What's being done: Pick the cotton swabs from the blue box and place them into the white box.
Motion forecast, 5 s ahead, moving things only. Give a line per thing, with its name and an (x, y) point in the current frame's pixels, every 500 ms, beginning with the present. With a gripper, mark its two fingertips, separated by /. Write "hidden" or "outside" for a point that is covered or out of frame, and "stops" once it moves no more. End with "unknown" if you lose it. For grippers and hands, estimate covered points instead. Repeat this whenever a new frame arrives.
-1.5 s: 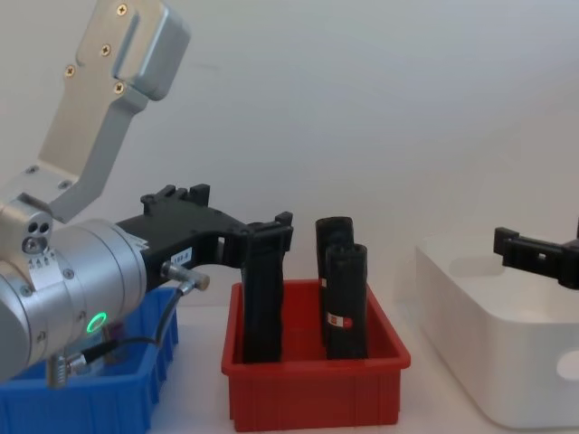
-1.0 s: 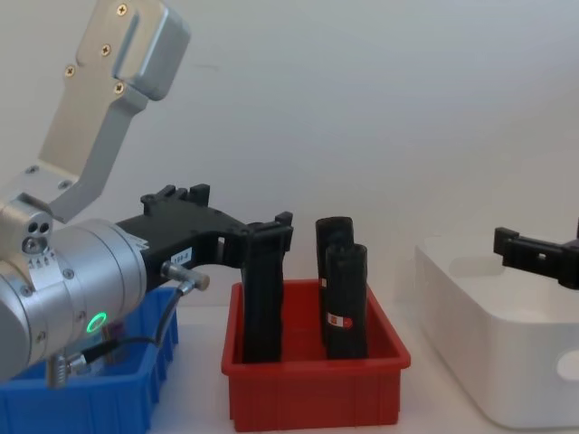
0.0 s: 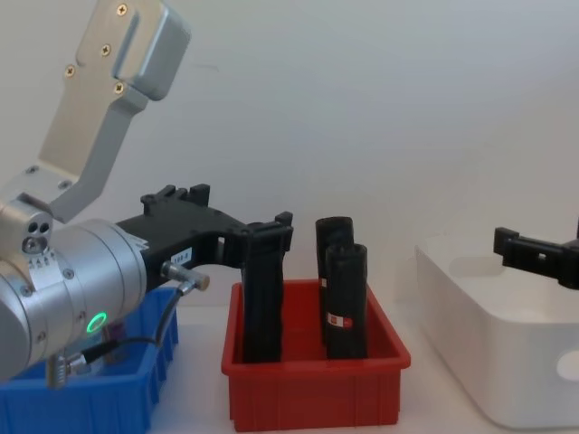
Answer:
clear swab jar with blue lid: (79, 363) (79, 363) (79, 363) (79, 363) (79, 363) (79, 363) (79, 363) (74, 361) (70, 360) (70, 345) (90, 294)
left gripper: (285, 224)/(202, 194) (271, 225)/(189, 198) (258, 226)/(177, 201) (227, 237)/(148, 215) (170, 262)/(94, 245) (129, 285)/(55, 274) (110, 303)/(39, 297) (103, 318)/(42, 313) (95, 333)/(45, 330) (95, 322)/(49, 318) (116, 267)/(68, 263)

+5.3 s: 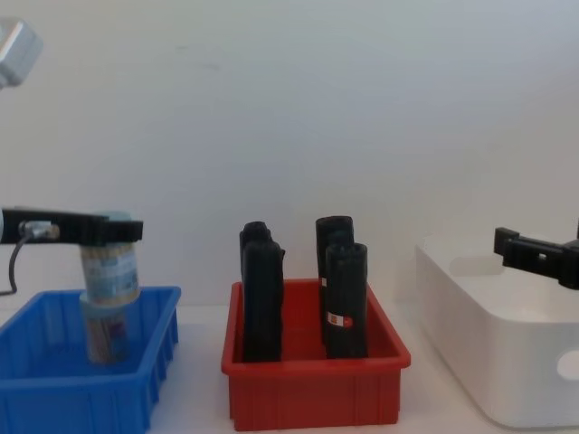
clear swab jar with blue lid: (109, 259) (163, 228) (225, 207) (290, 206) (326, 206) (337, 205) (341, 205) (342, 205) (341, 205) (339, 205) (361, 203)
left gripper: (137, 231)/(89, 225) (189, 196)/(148, 190) (251, 172)/(217, 165) (318, 165)/(287, 159) (355, 163)/(325, 158) (366, 162)/(336, 156) (370, 162)/(339, 156) (371, 162)/(340, 156) (371, 162)/(340, 156) (372, 162)/(340, 156) (374, 162)/(335, 157)
right gripper: (501, 241)/(577, 227) (501, 241)/(577, 227) (501, 241)/(577, 227) (486, 243)/(564, 227) (441, 261)/(518, 238) (394, 282)/(465, 251) (363, 267)/(431, 234) (340, 244)/(406, 212) (323, 243)/(387, 216) (318, 240)/(372, 218) (340, 236)/(389, 217)

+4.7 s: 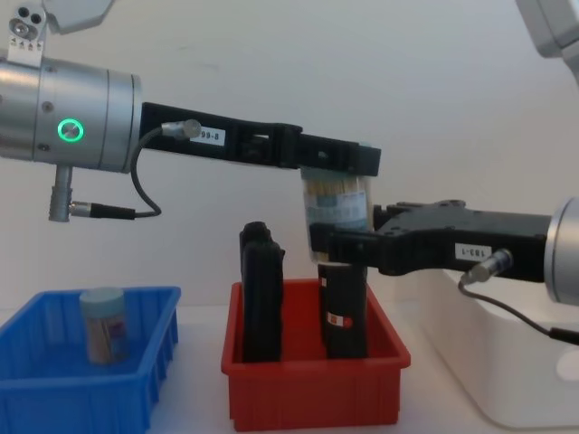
clear swab jar with blue lid: (337, 204) (377, 202) (416, 200) (474, 201) (545, 267) (575, 356) (577, 351) stops
left gripper: (373, 162)/(340, 156) (375, 162)/(332, 158) (377, 162)/(324, 160) (378, 162)/(319, 161) (378, 162)/(319, 161) (378, 162)/(319, 161) (377, 165)/(316, 163) (374, 175)/(308, 170) (367, 190)/(295, 178) (347, 213)/(281, 191) (327, 224)/(255, 197)
right gripper: (318, 238)/(366, 217) (356, 235)/(405, 216) (394, 232)/(443, 216) (451, 231)/(500, 217) (513, 242)/(562, 232) (529, 252)/(577, 245) (526, 240)/(577, 232) (524, 226)/(577, 218) (520, 218)/(577, 209) (510, 232)/(577, 220) (502, 240)/(577, 227)

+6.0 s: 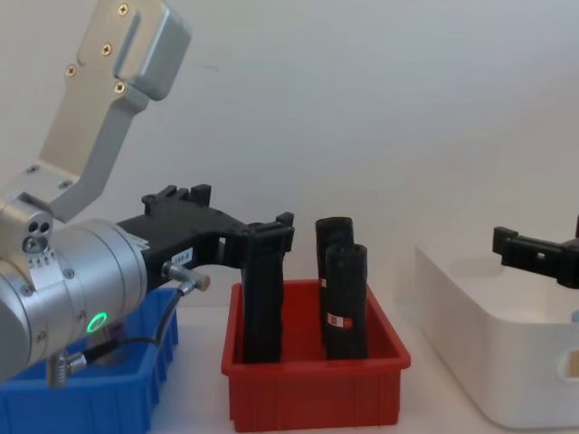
black bag roll with red label: (346, 307) (346, 307) (346, 307) (346, 307) (346, 307) (346, 307) (343, 307) (346, 303) (365, 259) (392, 206) (458, 196)
right gripper: (499, 240)/(577, 226) (461, 253)/(532, 236) (422, 267)/(486, 247) (383, 281)/(441, 257) (343, 295)/(399, 269) (328, 296)/(378, 270) (324, 295)/(357, 279) (326, 290)/(358, 275) (346, 237)/(382, 224) (375, 183)/(413, 173) (443, 172)/(480, 162)

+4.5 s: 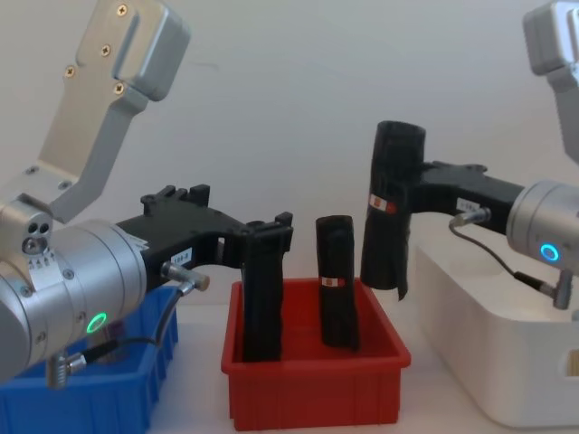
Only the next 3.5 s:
black bag roll with red label: (392, 206) (458, 196) (514, 211) (554, 327) (561, 354) stops
right gripper: (375, 183)/(413, 173) (443, 172)/(480, 162) (495, 168)/(549, 162) (507, 170)/(574, 163) (510, 172)/(577, 163) stops

